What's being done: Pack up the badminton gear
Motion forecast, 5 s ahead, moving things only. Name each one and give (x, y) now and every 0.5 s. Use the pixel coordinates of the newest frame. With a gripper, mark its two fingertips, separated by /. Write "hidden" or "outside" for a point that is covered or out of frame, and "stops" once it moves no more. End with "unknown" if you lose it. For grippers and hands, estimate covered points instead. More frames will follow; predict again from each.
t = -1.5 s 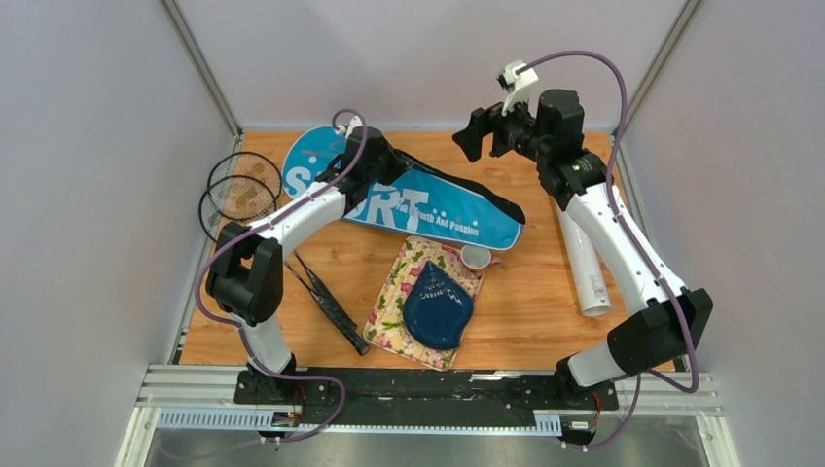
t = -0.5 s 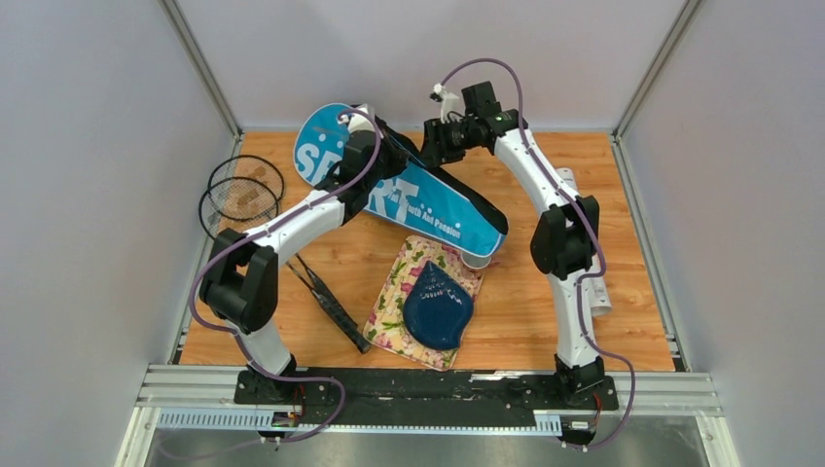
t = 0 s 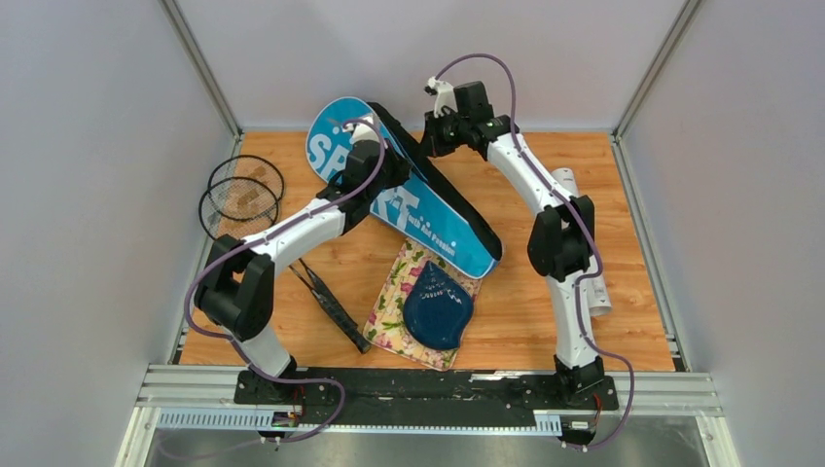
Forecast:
blue racket bag: (397, 184) (391, 191) (386, 197) (382, 214) (385, 211) (385, 212) (390, 196) (398, 176) (397, 181) (396, 185) (392, 197)
robot's left gripper: (410, 162)/(410, 162) (398, 168)/(398, 168) (381, 176)/(381, 176) (381, 183)/(381, 183) (382, 182)/(382, 182) (383, 183)/(383, 183) (385, 173)/(385, 173) (394, 168)/(396, 166) (360, 157)/(365, 137) (363, 136)/(359, 109) (353, 118)/(347, 92)
robot's right gripper: (419, 152)/(419, 152) (411, 120)/(432, 114) (417, 175)/(437, 184) (403, 185)/(424, 192) (411, 184)/(425, 192) (413, 177)/(415, 178) (403, 112)/(403, 112) (383, 104)/(383, 104) (374, 109)/(374, 109) (367, 117)/(367, 117) (362, 129)/(362, 129)

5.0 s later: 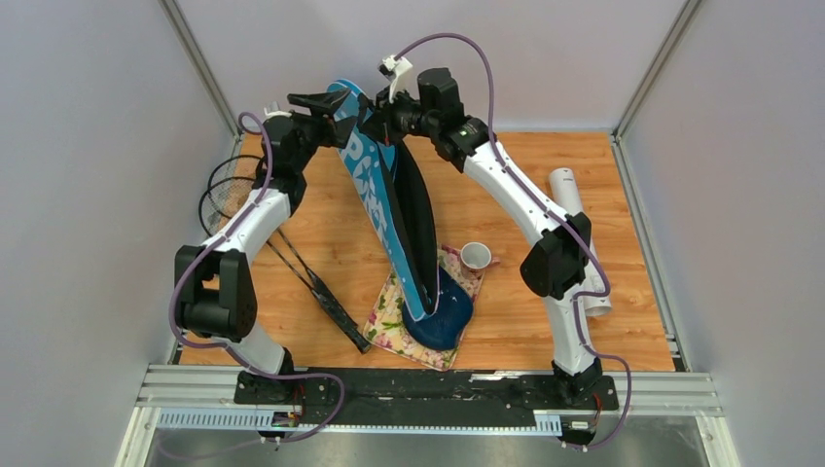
blue racket bag: (392, 197) (385, 202) (378, 206) (378, 206) (396, 189) (402, 177) (397, 172) (392, 172) (380, 168) (379, 168) (392, 172)
robot's left gripper: (355, 115)/(349, 90) (364, 107)/(364, 107) (364, 111)/(364, 111) (362, 108)/(362, 108) (366, 105)/(366, 105) (343, 135)/(351, 132) (354, 161)/(373, 158) (358, 177)/(375, 173) (355, 173)/(356, 173) (341, 166)/(355, 163) (287, 214)/(303, 203)
robot's right gripper: (361, 129)/(361, 129) (358, 135)/(360, 133) (408, 163)/(436, 159) (393, 192)/(418, 191) (404, 172)/(404, 172) (413, 141)/(413, 141) (402, 140)/(402, 140) (396, 141)/(396, 141) (390, 142)/(390, 142) (407, 145)/(407, 145) (416, 152)/(416, 152)

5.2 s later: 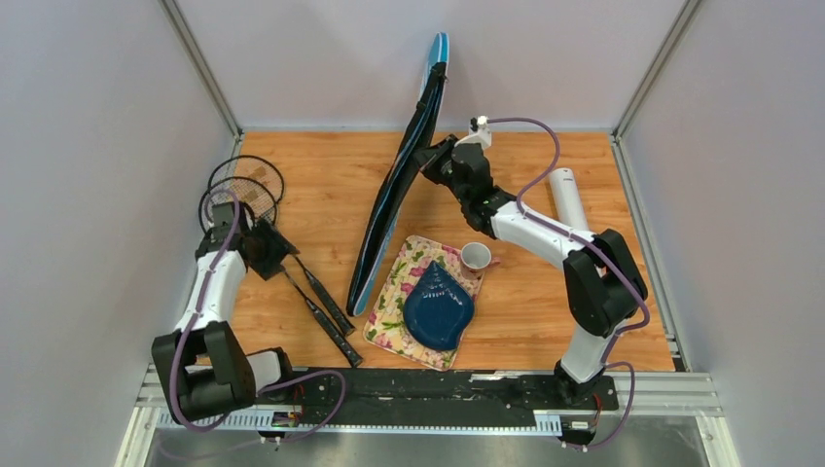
blue racket bag: (401, 174) (421, 181) (423, 178) (419, 174) (415, 178) (413, 177) (415, 171) stops
black badminton racket: (280, 267) (280, 267) (280, 267) (277, 265) (268, 259) (293, 209) (352, 192) (370, 201) (379, 204) (381, 199) (387, 196)
robot's left gripper: (285, 267)/(297, 251) (283, 288)/(291, 276) (287, 279)/(289, 276) (285, 278)/(285, 278) (268, 263)/(268, 263) (294, 220)/(294, 220) (345, 207)/(345, 207) (367, 212)/(367, 212) (367, 222)/(367, 222) (369, 225)/(369, 225) (378, 202)/(378, 202)
robot's right gripper: (417, 151)/(417, 151) (439, 156)/(439, 156) (442, 152)/(442, 152) (438, 145)/(438, 145) (432, 150)/(432, 150) (429, 147)/(429, 147) (426, 142)/(426, 142) (427, 141)/(427, 141) (430, 138)/(430, 138) (432, 133)/(432, 133) (428, 140)/(428, 140)

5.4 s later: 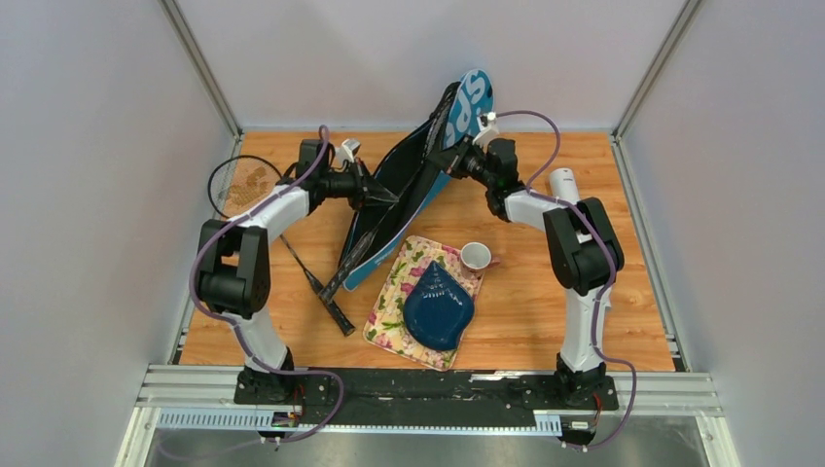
black badminton racket: (398, 196) (409, 188) (411, 186) (414, 188) (415, 188) stops
black badminton racket with string logo: (282, 241) (282, 241) (282, 241) (282, 241) (282, 241) (282, 241) (282, 241) (282, 241) (282, 241) (282, 241) (277, 223)
robot's left gripper: (398, 200)/(398, 200) (416, 188)/(416, 188) (402, 201)/(413, 199) (392, 224)/(404, 229) (399, 221)/(399, 221) (406, 227)/(406, 227) (377, 188)/(402, 193) (297, 275)/(318, 255) (305, 294)/(323, 273) (312, 290)/(321, 280) (307, 267)/(308, 265)

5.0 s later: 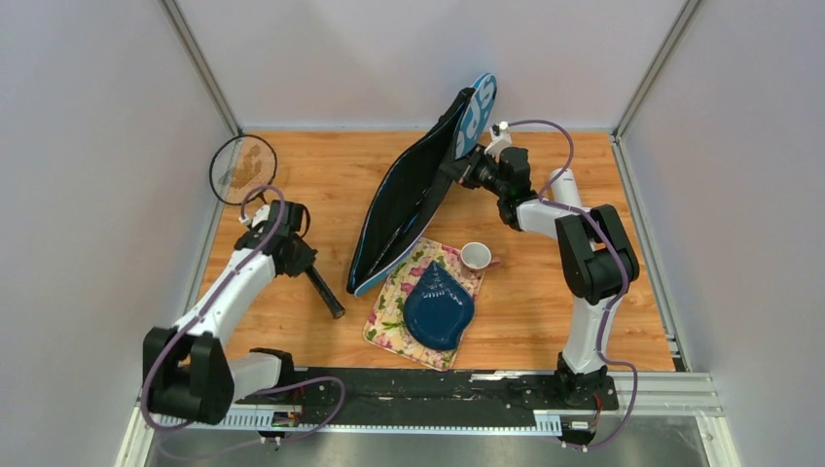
blue racket bag: (418, 183) (418, 183) (427, 176) (437, 168) (443, 168) (449, 169) (448, 174) stops
black badminton racket with string logo: (277, 222) (346, 154) (377, 171) (408, 189) (417, 193) (426, 197) (439, 189) (447, 184) stops
robot's left gripper: (306, 264)/(307, 263) (339, 228)/(341, 228) (365, 244)/(366, 243) (370, 256)/(370, 256) (374, 269)/(375, 268) (387, 260)/(388, 257) (411, 236)/(412, 233) (421, 215)/(424, 212) (419, 217)/(428, 215) (395, 217)/(414, 218) (380, 239)/(404, 245)
robot's right gripper: (441, 166)/(441, 166) (440, 162)/(440, 162) (444, 158)/(444, 158) (458, 150)/(458, 150) (474, 145)/(474, 145) (473, 161)/(473, 161) (474, 166)/(474, 166) stops

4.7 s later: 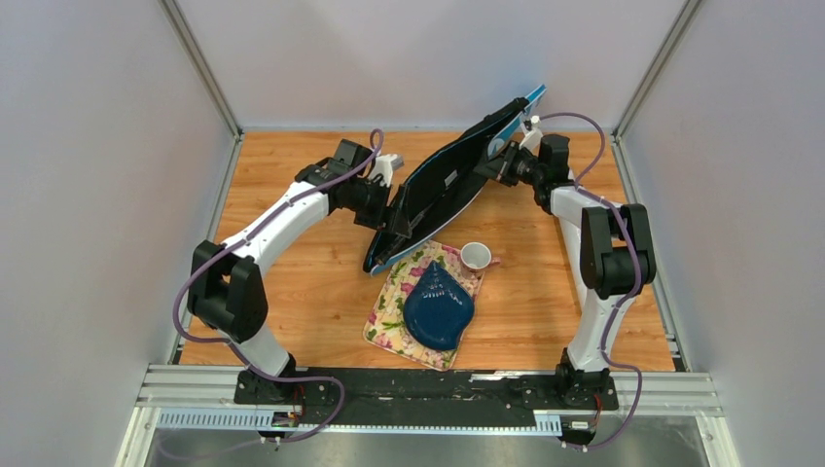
blue racket bag: (447, 178) (446, 178) (447, 178) (437, 181) (413, 196) (395, 210) stops
black badminton racket: hidden hidden hidden hidden (419, 205) (401, 217) hidden hidden hidden hidden hidden
black badminton racket with string logo: (447, 183) (446, 183) (447, 183) (439, 187) (419, 201) (400, 214) (402, 213) hidden hidden hidden hidden
robot's left gripper: (387, 229)/(410, 234) (383, 242)/(396, 246) (390, 243)/(395, 245) (386, 226)/(413, 233) (384, 149)/(412, 156) (384, 163)/(404, 166) (404, 202)/(423, 207) (408, 203)/(429, 214) (404, 209)/(404, 209) stops
robot's right gripper: (475, 169)/(475, 169) (475, 170)/(475, 170) (475, 170)/(475, 170) (469, 170)/(469, 170) (436, 179)/(436, 179) (424, 186)/(424, 186) (421, 180)/(421, 180) (417, 178)/(417, 178) (424, 176)/(429, 183) (455, 104)/(463, 112) (446, 121)/(450, 125)

